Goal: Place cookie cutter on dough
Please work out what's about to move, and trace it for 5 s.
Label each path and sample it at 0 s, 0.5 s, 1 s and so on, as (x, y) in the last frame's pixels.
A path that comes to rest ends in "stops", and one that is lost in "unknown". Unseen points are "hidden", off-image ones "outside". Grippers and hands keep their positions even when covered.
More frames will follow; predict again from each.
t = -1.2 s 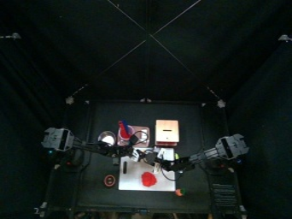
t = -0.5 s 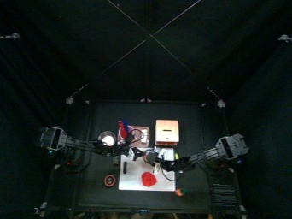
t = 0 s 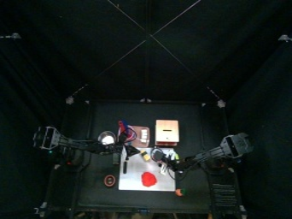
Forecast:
round metal cookie cutter: (156, 150) (156, 150) (156, 150) (156, 150) hidden hidden hidden hidden (155, 153) (155, 165) (152, 172)
robot's right gripper: (160, 162) (167, 165) (168, 165) (167, 162) (157, 153) (154, 150) (155, 150) (155, 149) (155, 150) (157, 161) (155, 170)

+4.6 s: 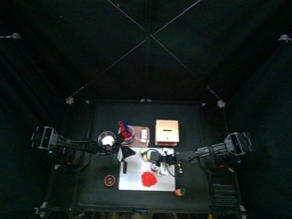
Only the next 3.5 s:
round metal cookie cutter: (155, 168) (151, 173) (148, 178) stops
robot's right gripper: (157, 163) (154, 171) (151, 175) (150, 176) (150, 176) (150, 177) stops

